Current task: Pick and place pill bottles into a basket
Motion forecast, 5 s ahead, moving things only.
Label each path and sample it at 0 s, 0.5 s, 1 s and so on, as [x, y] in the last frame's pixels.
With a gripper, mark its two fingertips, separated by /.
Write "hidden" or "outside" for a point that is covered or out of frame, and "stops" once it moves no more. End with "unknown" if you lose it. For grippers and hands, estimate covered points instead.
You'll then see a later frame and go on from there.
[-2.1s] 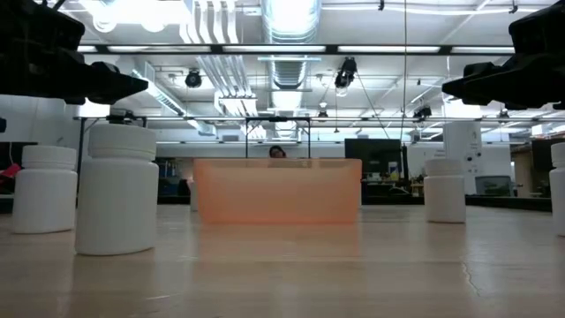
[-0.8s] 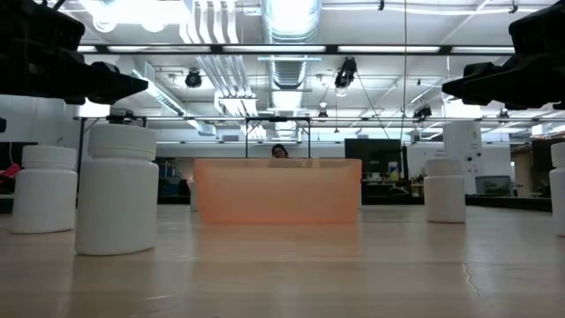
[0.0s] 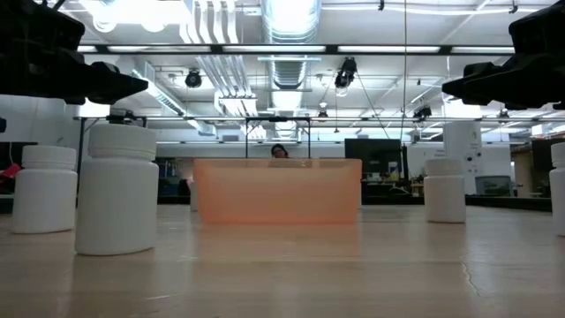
robot's right gripper: [462, 88]/[442, 89] [462, 88]/[442, 89] [462, 88]/[442, 89] [462, 86]/[442, 87] [459, 51]/[440, 61] outside/[451, 7] outside outside outside outside outside

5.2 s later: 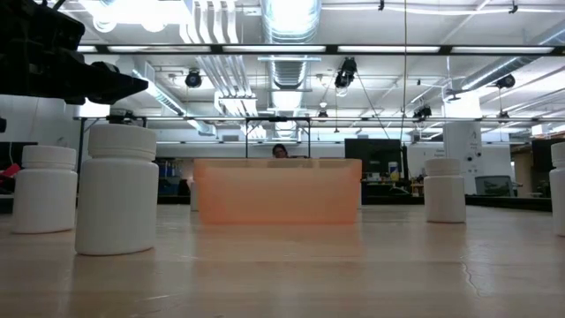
white pill bottle: [563, 189] [563, 189] [563, 189] [563, 189] [563, 189] [563, 189] [563, 189] [563, 189] [561, 186] [546, 169] [495, 141]
robot's right gripper: outside outside outside outside/[551, 49] outside outside/[556, 138] outside/[535, 144] outside/[543, 145] outside/[558, 170] outside/[563, 165] [490, 113]/[464, 124]

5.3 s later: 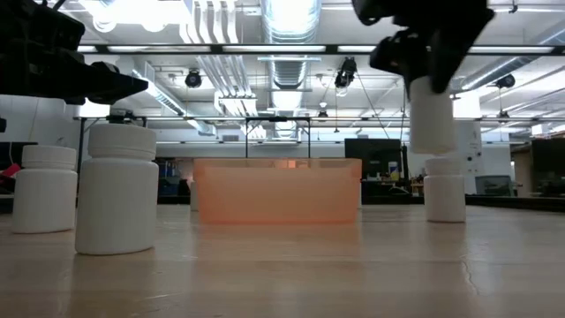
white pill bottle: [432, 115] [355, 101] [333, 131] [326, 176] [330, 188] [337, 189] stops
robot's right gripper: [433, 95]/[415, 105] [358, 83]/[345, 91] [333, 117]/[322, 121] [325, 161]/[314, 163] [331, 176]/[319, 176] [341, 177]/[321, 178] [344, 148]/[324, 153] [373, 145]/[363, 151] [398, 147]/[391, 151] [448, 122]/[418, 129] [456, 143]/[425, 146]

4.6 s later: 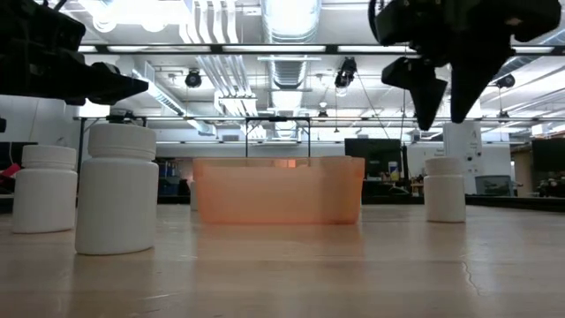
white pill bottle: [336, 189] [336, 189] [336, 189] [336, 189] [336, 189] [336, 189] [336, 189] [336, 189] [341, 189] [345, 189] [348, 189]
white pill bottle: [444, 191] [444, 191] [444, 191] [444, 191] [444, 190] [426, 182] [385, 161] [343, 140] [337, 156] [341, 178] hidden
translucent orange basket: [279, 191] [279, 191] [279, 191] [279, 191] [279, 191] [279, 191] [279, 191] [279, 191] [286, 191] [289, 191] [293, 191]
robot's right gripper: [454, 124]/[425, 131] [452, 144]/[423, 148] [451, 155]/[422, 157] [454, 171]/[425, 171] [446, 172]/[428, 172] [417, 151]/[402, 153] [377, 95]/[368, 100] [328, 104]/[321, 108] [327, 133]/[319, 135] [334, 163]/[326, 164] [343, 173]/[332, 173]

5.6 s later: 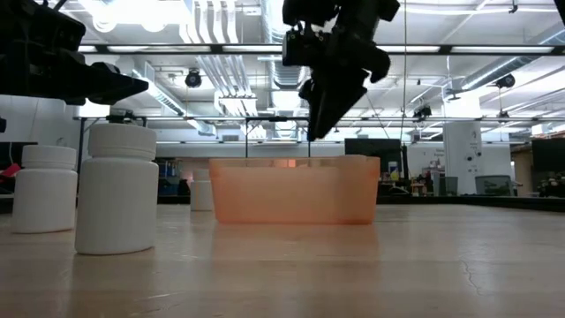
white pill bottle: hidden hidden hidden hidden hidden hidden hidden [344, 159] [334, 159] [318, 158] [301, 158]
robot's right gripper: [318, 137]/[309, 140] [311, 138]/[311, 137] [345, 160]/[349, 159] [348, 167]/[357, 164] [344, 177]/[354, 174] [340, 184]/[350, 180] [341, 179]/[346, 177] [336, 163]/[339, 164] [327, 108]/[327, 112] [305, 110]/[301, 114] [290, 142]/[286, 144]

